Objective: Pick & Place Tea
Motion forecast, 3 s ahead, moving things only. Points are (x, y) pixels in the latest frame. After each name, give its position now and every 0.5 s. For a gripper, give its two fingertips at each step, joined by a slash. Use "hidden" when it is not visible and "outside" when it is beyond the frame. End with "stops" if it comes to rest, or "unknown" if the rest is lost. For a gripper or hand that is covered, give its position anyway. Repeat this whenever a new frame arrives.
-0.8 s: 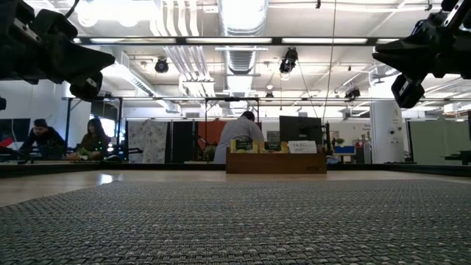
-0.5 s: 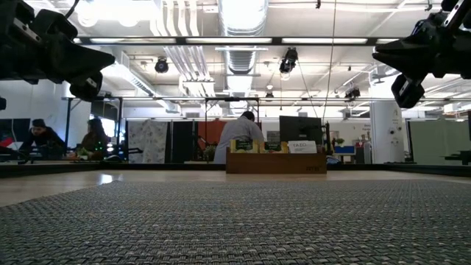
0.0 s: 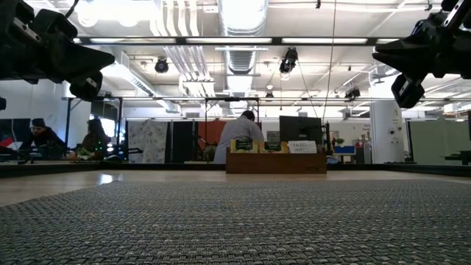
robot's right gripper: (375, 52)/(373, 56) (379, 48)/(376, 51) (389, 51)/(385, 53) (386, 53)/(382, 55) stops

